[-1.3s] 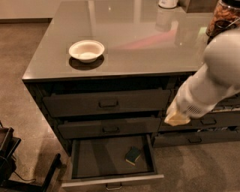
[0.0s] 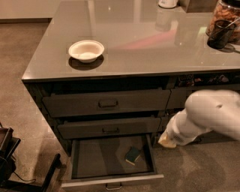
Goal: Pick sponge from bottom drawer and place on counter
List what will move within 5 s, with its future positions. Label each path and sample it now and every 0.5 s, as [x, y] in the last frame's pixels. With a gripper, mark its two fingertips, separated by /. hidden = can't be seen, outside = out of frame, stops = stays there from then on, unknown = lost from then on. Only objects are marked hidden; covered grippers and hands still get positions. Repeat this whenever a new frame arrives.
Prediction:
robot gripper: [160, 142]/[162, 137] [150, 150]/[152, 146] [146, 151]/[149, 147] [145, 154]/[148, 150] [140, 158]/[143, 154] [134, 164]/[136, 161] [133, 167]/[135, 164] [133, 165]/[136, 161] [132, 160]/[134, 155] [126, 159]/[133, 150] [123, 161]/[137, 145]

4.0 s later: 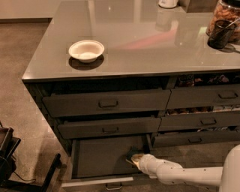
robot gripper: [132, 160]/[134, 155] [126, 159]/[133, 150] [123, 161]/[137, 145] [121, 163]/[141, 142] [121, 162]/[140, 141] [123, 162]/[139, 139] [124, 162]/[139, 139] [125, 163]/[139, 139] [127, 164]/[141, 141] stops

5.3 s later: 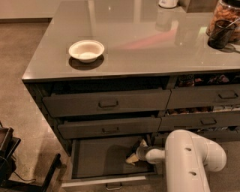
robot gripper: [127, 162]/[143, 140] [127, 162]/[143, 140] [127, 164]/[141, 141] [128, 165]/[142, 142] [128, 166]/[142, 143] [129, 165]/[140, 145] [130, 162]/[139, 147] [129, 163]/[138, 147] [129, 163]/[138, 147] [130, 163]/[138, 148] [132, 165]/[137, 148]

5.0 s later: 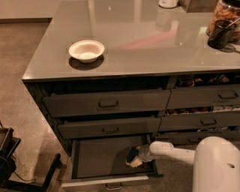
green and yellow sponge: [133, 156] [136, 155] [137, 152] [138, 147] [141, 134] [146, 119] [150, 109] [150, 102] [153, 80] [151, 77] [148, 68]
robot gripper: [132, 165]/[137, 148] [135, 165]/[139, 145] [137, 162]/[141, 140] [139, 158]/[141, 136] [143, 145]/[144, 122] [148, 132]/[149, 105] [152, 124]/[151, 95] [153, 117]/[152, 86] [156, 96]/[155, 62] [154, 92]/[153, 60] [150, 81]/[150, 52]

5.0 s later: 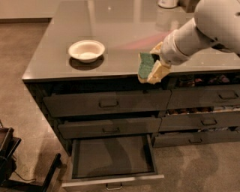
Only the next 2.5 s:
green and yellow sponge: [148, 68] [140, 56] [133, 45] [132, 41] [132, 40] [132, 38]
robot gripper: [150, 81]/[150, 52] [142, 68]/[144, 41] [135, 57]/[136, 32] [134, 53]/[135, 28] [133, 51]/[135, 27] [133, 50]/[135, 25]

